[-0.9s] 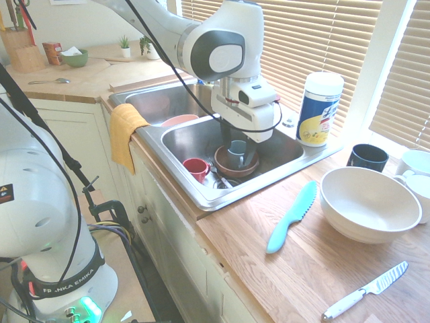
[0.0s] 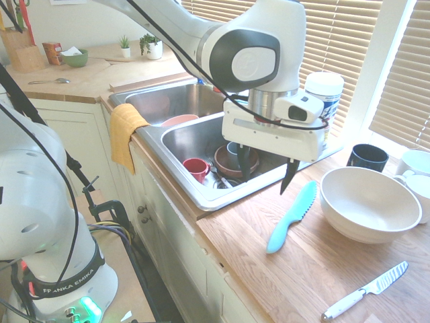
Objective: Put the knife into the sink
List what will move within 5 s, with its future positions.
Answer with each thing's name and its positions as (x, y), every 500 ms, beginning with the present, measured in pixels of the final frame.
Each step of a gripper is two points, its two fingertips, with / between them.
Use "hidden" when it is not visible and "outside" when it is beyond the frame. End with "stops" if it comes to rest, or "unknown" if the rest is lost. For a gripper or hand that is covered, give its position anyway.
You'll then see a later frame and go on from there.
light blue plastic knife: (292, 216) (292, 216) (292, 216) (291, 216) (288, 215) (285, 214) (285, 215) (291, 197) (292, 167) (275, 144) (250, 145)
gripper: (286, 193)/(252, 181) (298, 215)/(263, 201) (298, 221)/(266, 206) (298, 224)/(267, 209) (295, 222)/(269, 209) (287, 219)/(276, 213) (286, 219)/(281, 216) (293, 204)/(288, 202) (295, 167)/(289, 165) (273, 138)/(269, 136) (247, 143)/(245, 141)

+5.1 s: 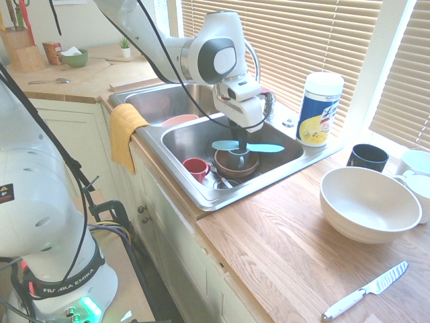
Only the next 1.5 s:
light blue plastic knife: (247, 147) (235, 156) (236, 170) (233, 181)
gripper: (244, 145)/(241, 143) (231, 154)/(229, 153) (233, 169)/(231, 167) (234, 181)/(232, 179)

